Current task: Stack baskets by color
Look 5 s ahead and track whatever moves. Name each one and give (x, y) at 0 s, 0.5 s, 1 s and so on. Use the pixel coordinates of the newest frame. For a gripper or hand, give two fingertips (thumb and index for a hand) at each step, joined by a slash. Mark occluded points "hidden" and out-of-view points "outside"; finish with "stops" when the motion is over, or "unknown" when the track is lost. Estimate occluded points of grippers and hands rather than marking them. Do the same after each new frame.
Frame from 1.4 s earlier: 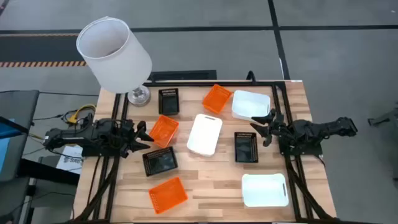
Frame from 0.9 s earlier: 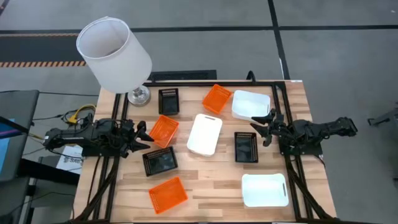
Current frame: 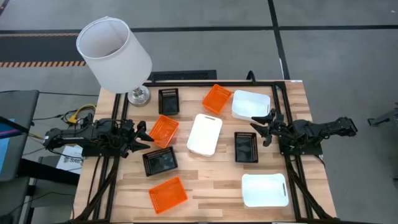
robot's left gripper: (154, 141)/(151, 147) (154, 141)/(151, 147) (154, 141)/(151, 147) (156, 136)/(153, 140) (153, 120)/(151, 121) (144, 104)/(141, 104) (143, 98)/(139, 98) (156, 103)/(154, 102) (169, 115)/(169, 115) (177, 128)/(175, 126) (164, 143)/(163, 146)
robot's right gripper: (250, 123)/(251, 117) (250, 123)/(251, 117) (250, 124)/(252, 117) (250, 124)/(251, 117) (250, 123)/(251, 117) (250, 121)/(252, 115) (250, 120)/(252, 114) (251, 118)/(252, 115) (251, 123)/(250, 120) (266, 102)/(268, 98) (259, 119)/(266, 115)

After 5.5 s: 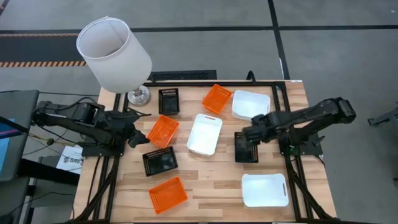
black mesh basket: (246, 147) (246, 147) (245, 147) (243, 148) (243, 140) (211, 112) (183, 101) (170, 99) stops
robot's left gripper: (146, 136)/(150, 140) (146, 135)/(150, 139) (146, 128)/(151, 133) (146, 127)/(151, 132) (144, 127)/(149, 132) (144, 124)/(150, 128) (144, 120)/(150, 123) (143, 116)/(149, 118) stops
robot's right gripper: (257, 140)/(265, 137) (257, 147)/(265, 146) (253, 147)/(260, 145) (250, 148)/(254, 148) (249, 137)/(249, 137) (215, 108)/(215, 108) (186, 95)/(186, 95) (173, 96)/(173, 96) (174, 96)/(175, 96) (172, 94)/(178, 94) (174, 91)/(181, 92)

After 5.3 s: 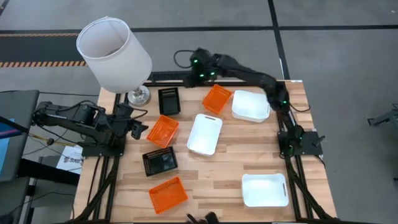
orange mesh basket: (163, 131) (163, 131) (163, 131) (163, 131) (163, 131) (165, 131) (181, 116) (200, 97) (219, 78) (219, 83) (220, 88)
white plastic basket: (205, 135) (205, 135) (205, 135) (205, 135) (205, 135) (204, 140) (204, 141) stops
robot's left gripper: (142, 124)/(148, 128) (138, 128)/(145, 132) (138, 128)/(144, 132) (136, 128)/(142, 132) (136, 127)/(143, 131) (136, 127)/(143, 130) (136, 126)/(143, 130) (136, 125)/(143, 128) (136, 122)/(143, 124) (136, 116)/(143, 118) (135, 113)/(143, 115)
robot's right gripper: (187, 86)/(194, 84) (207, 106)/(214, 100) (171, 134)/(174, 124) (170, 141)/(167, 132) (171, 138)/(167, 130) (174, 141)/(171, 134) (170, 132)/(170, 131) (198, 103)/(198, 103) (224, 87)/(224, 87) (228, 96)/(227, 96) (226, 96)/(225, 95)

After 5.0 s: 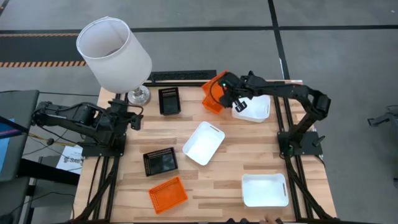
orange mesh basket: (220, 88) (218, 94) (216, 98) stops
human hand: (261, 222)/(266, 217) (256, 220)/(260, 214) (252, 221)/(256, 214) (254, 221)/(257, 215) outside outside outside outside outside outside outside
robot's right gripper: (226, 96)/(225, 95) (225, 102)/(224, 101) (223, 104)/(222, 103) (223, 106)/(221, 103) (223, 103)/(219, 96) (221, 106)/(226, 100) (218, 139)/(226, 135) (224, 147)/(232, 147) (216, 146)/(224, 147) (215, 143)/(223, 143) (235, 119)/(240, 114)

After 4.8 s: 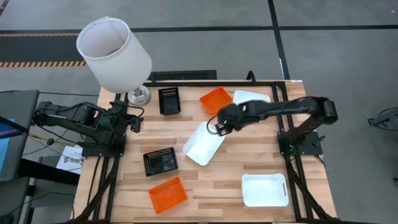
white plastic basket: (251, 106) (251, 106) (252, 106) (253, 104) (238, 95) (220, 117) (208, 134) (205, 138) (204, 141) (203, 142) (203, 144)
robot's right gripper: (226, 127)/(233, 125) (239, 117)/(241, 111) (247, 119)/(249, 113) (252, 118)/(252, 118) (240, 110)/(240, 109) (224, 134)/(224, 134) (217, 144)/(217, 144) (215, 147)/(215, 147) (215, 150)/(215, 150) (216, 151)/(214, 150) (217, 153)/(214, 150)

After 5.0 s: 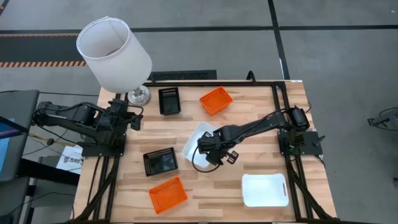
white plastic basket: (265, 190) (265, 190) (265, 190) (265, 190) (263, 185) (239, 169) (227, 168) (231, 164) (231, 164) (232, 162) (234, 158)
robot's right gripper: (217, 153)/(214, 150) (230, 151)/(227, 141) (253, 168)/(252, 157) (259, 179)/(258, 169) (261, 174)/(261, 170) (246, 166)/(247, 166) (234, 162)/(238, 161) (239, 161)/(241, 156) (251, 159)/(244, 155) (244, 155)/(237, 152) (246, 157)/(242, 155)

